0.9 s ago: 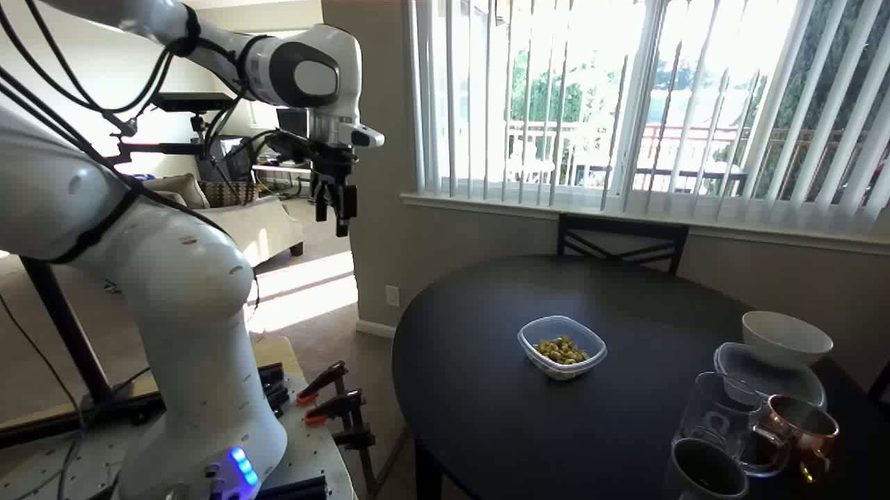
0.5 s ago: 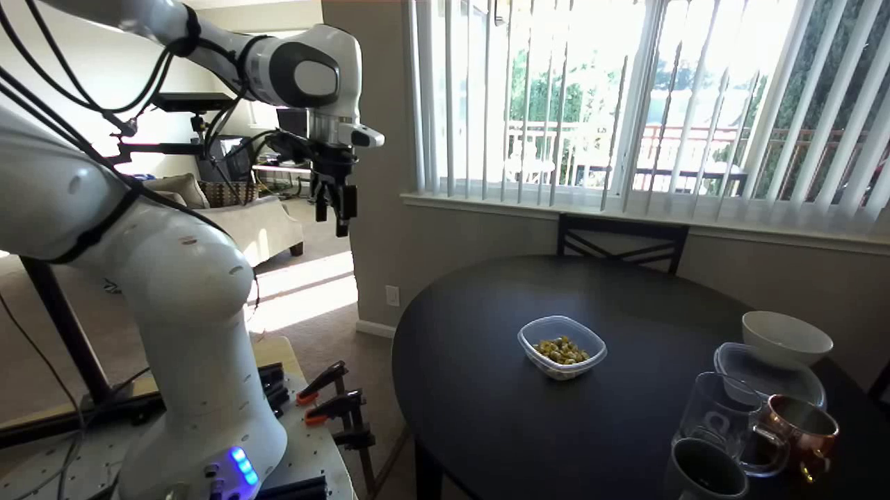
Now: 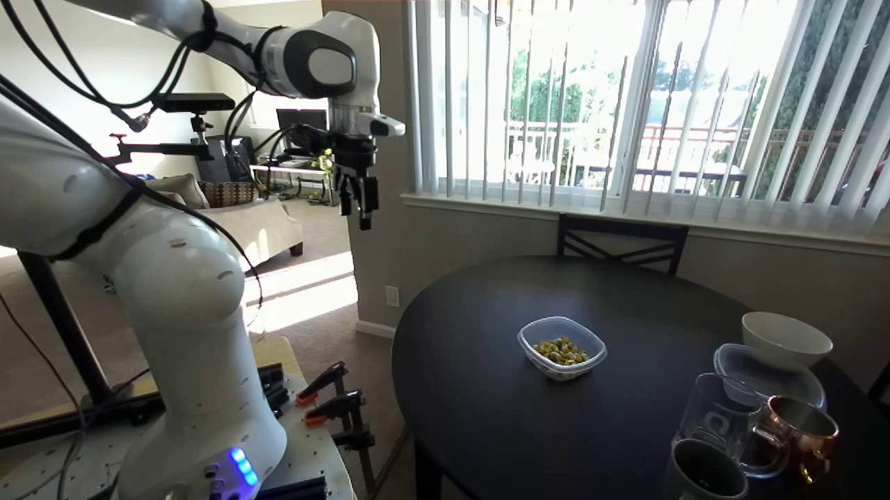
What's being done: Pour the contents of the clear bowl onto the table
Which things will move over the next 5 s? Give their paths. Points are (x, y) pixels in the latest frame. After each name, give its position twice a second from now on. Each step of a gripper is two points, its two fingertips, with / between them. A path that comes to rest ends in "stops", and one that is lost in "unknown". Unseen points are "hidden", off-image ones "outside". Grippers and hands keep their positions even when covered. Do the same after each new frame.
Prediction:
gripper: (363, 230)/(346, 217) (450, 225)/(432, 207) (471, 240)/(452, 223) (472, 234)/(454, 218) (530, 271)/(517, 250) (562, 311)/(547, 288) (594, 357)/(572, 334) (589, 367)/(565, 344) (587, 368)/(564, 345) (594, 364)/(571, 343) (600, 377)/(588, 365)

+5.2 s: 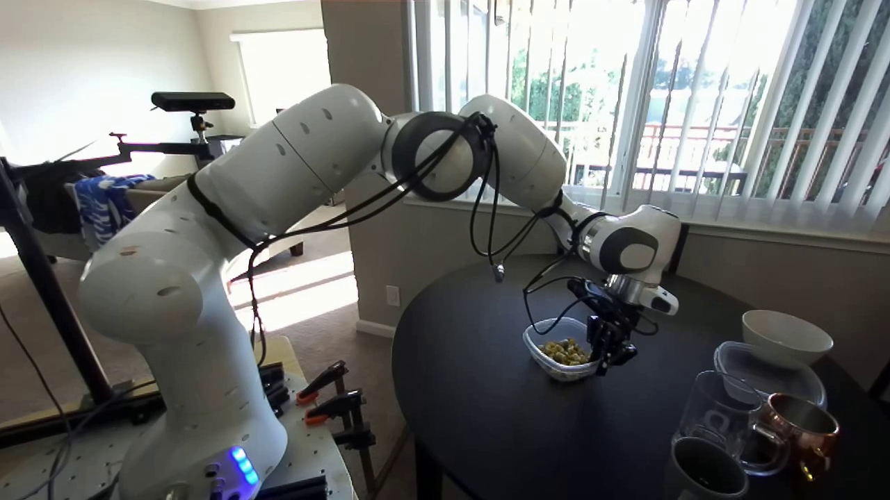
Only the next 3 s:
clear plastic bowl: (567, 349) (582, 326) (596, 304) (608, 287) (609, 293) stops
small yellow food pieces: (565, 353) (581, 333) (596, 314) (609, 303) (608, 322) (585, 340) (569, 354)
gripper: (599, 377)/(592, 369) (608, 359)/(606, 356) (619, 310)/(618, 309) (625, 277)/(624, 277) (619, 277)/(618, 278) (615, 272)/(615, 273) (607, 269)/(608, 271)

